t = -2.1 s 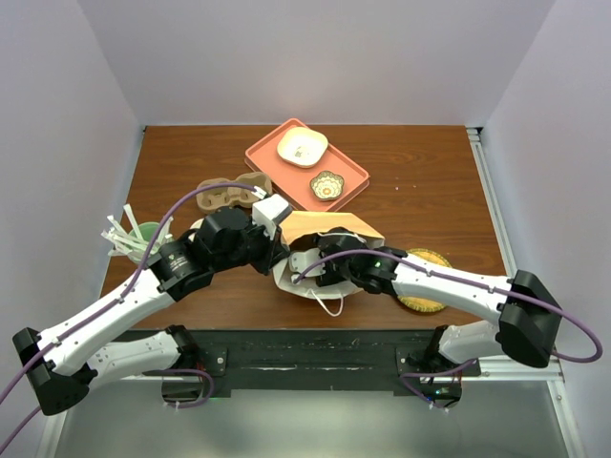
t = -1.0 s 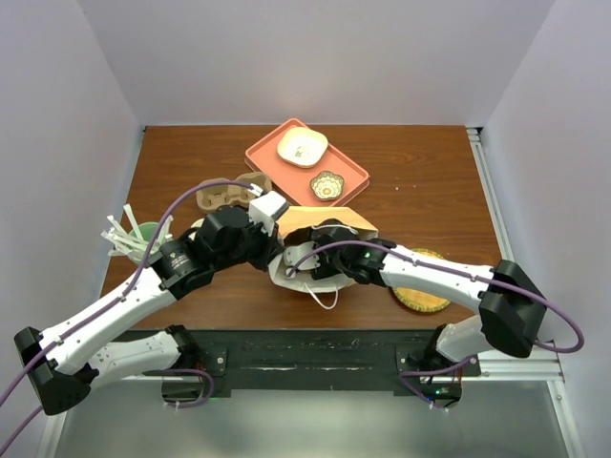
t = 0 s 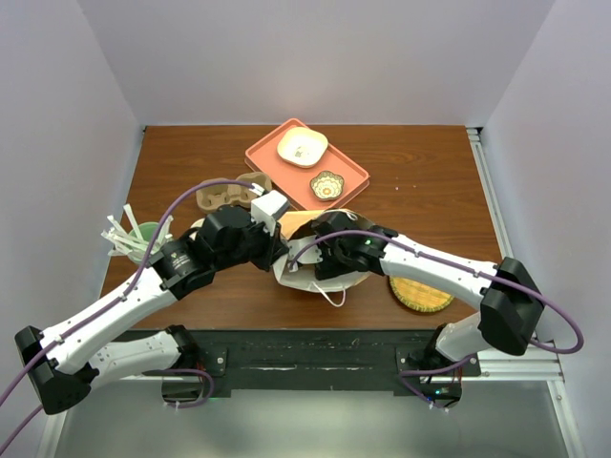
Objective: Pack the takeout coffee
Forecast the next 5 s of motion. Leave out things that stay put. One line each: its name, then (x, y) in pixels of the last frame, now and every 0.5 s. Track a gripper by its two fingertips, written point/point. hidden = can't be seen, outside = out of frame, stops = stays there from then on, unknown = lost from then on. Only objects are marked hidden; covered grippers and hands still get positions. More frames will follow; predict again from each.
robot's left gripper: (288, 249)/(288, 249) (292, 250)/(292, 250) (295, 247)/(295, 247) (294, 241)/(298, 243) (290, 232)/(297, 236) (288, 233)/(294, 236) (289, 235)/(289, 235) (288, 236)/(289, 236) (289, 238)/(289, 238) (288, 244)/(289, 245) (287, 246)/(289, 247)
robot's right gripper: (339, 257)/(333, 224) (344, 262)/(337, 228) (349, 265)/(343, 232) (348, 266)/(343, 234) (345, 266)/(340, 235) (343, 265)/(337, 234) (345, 266)/(340, 235) (347, 269)/(342, 238) (341, 262)/(338, 230) (337, 256)/(338, 222) (336, 245)/(343, 210)

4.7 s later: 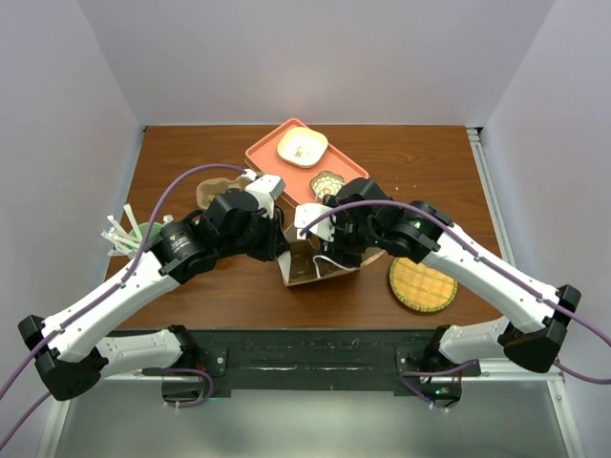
brown paper bag: (328, 249) (316, 246) (308, 246) (314, 247) (327, 248) (340, 249) (344, 250) stops
robot's left gripper: (288, 245)/(289, 246) (287, 247)/(289, 248) (287, 247)/(290, 248) (298, 254)/(299, 255) (303, 251)/(304, 253) (307, 242)/(307, 243) (305, 247)/(306, 248) (303, 254)/(304, 255) (303, 253)/(304, 255) (304, 256)/(305, 259) (304, 258)/(305, 260)
robot's right gripper: (336, 252)/(340, 217) (336, 242)/(344, 207) (338, 236)/(348, 200) (344, 247)/(351, 212) (349, 262)/(349, 227) (360, 265)/(360, 232) (363, 265)/(363, 234) (363, 265)/(365, 234) (364, 264)/(366, 233) (362, 263)/(362, 233) (359, 261)/(359, 231)

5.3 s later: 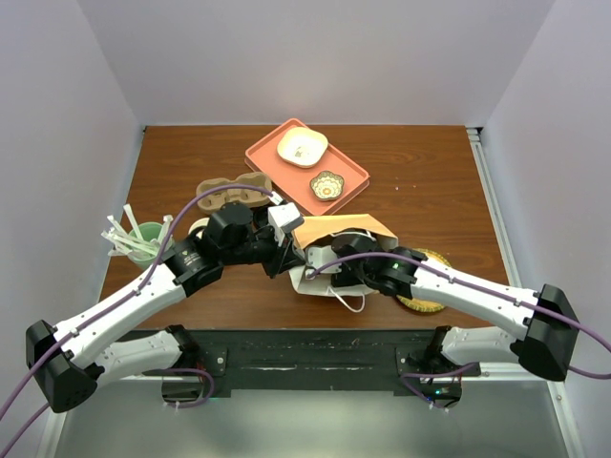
brown paper bag: (343, 255) (341, 255) (339, 255) (339, 255) (340, 256) (343, 257) (346, 259) (348, 259) (351, 257) (353, 252) (355, 243)
robot's left gripper: (304, 258)/(305, 260) (302, 258)/(303, 260) (302, 257)/(303, 259) (301, 257)/(303, 259) (303, 256)/(305, 258) (305, 254)/(307, 257) (305, 251)/(308, 254) (307, 243)/(311, 248) (310, 238)/(314, 243) (311, 231)/(316, 237) (311, 226)/(318, 234)
robot's right gripper: (358, 262)/(358, 233) (352, 261)/(355, 232) (350, 260)/(354, 231) (349, 264)/(353, 230) (351, 267)/(354, 233) (355, 271)/(358, 236) (358, 273)/(360, 238) (360, 277)/(362, 241) (362, 276)/(365, 240) (362, 273)/(366, 238) (362, 265)/(367, 231)

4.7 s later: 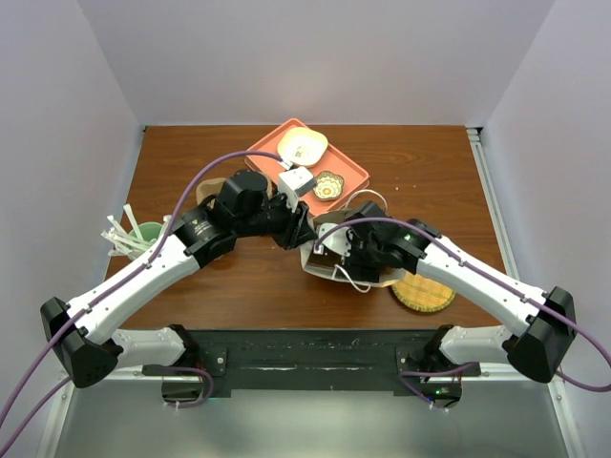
brown paper bag: (353, 248) (355, 240) (354, 235) (355, 232) (353, 231) (348, 231) stops
robot's left gripper: (311, 228)/(317, 235) (312, 225)/(318, 233) (310, 221)/(317, 229) (308, 203)/(317, 212) (287, 191)/(300, 199) (276, 189)/(290, 197) (272, 189)/(287, 196) (269, 190)/(284, 197) (261, 192)/(277, 199) (220, 186)/(253, 190) (146, 223)/(178, 212)
robot's right gripper: (362, 269)/(367, 235) (362, 262)/(368, 228) (358, 251)/(366, 217) (356, 238)/(366, 206) (355, 229)/(365, 200) (355, 217)/(366, 189) (356, 206)/(367, 185) (360, 194)/(370, 178) (371, 180)/(383, 166) (374, 120)/(419, 102) (376, 151)/(414, 132)

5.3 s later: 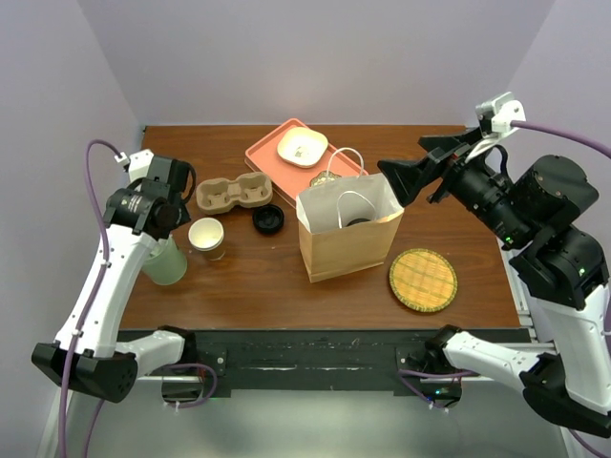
white wrapped straw: hidden hidden hidden hidden hidden hidden (97, 144) (255, 123) (299, 178) (309, 207) (344, 222)
robot's left gripper: (145, 229)/(171, 219) (148, 232)/(166, 224) (145, 244)/(161, 236) (149, 238)/(156, 235) (151, 242)/(151, 242) (120, 202)/(120, 202) (77, 146)/(77, 146) (210, 113)/(210, 113) (271, 160)/(271, 160) (287, 188)/(287, 188) (285, 181)/(299, 185)
robot's right gripper: (379, 158)/(417, 136) (369, 158)/(407, 136) (367, 159)/(406, 137) (364, 160)/(402, 138) (363, 160)/(401, 138) (374, 150)/(414, 128) (379, 140)/(421, 121) (383, 138)/(427, 120) (389, 140)/(433, 122) (396, 148)/(440, 131) (392, 154)/(435, 140)

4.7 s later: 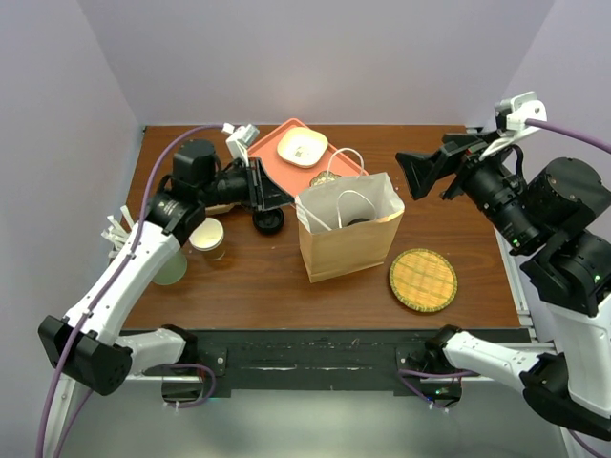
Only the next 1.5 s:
white wrapped straw: (312, 217) (357, 224) hidden hidden
robot's left gripper: (292, 198)/(293, 198) (274, 152)/(298, 161) (236, 141)/(266, 156) (248, 155)/(275, 166)
robot's right gripper: (397, 150)/(441, 133) (385, 156)/(428, 144) (378, 161)/(417, 163) (380, 167)/(418, 172)

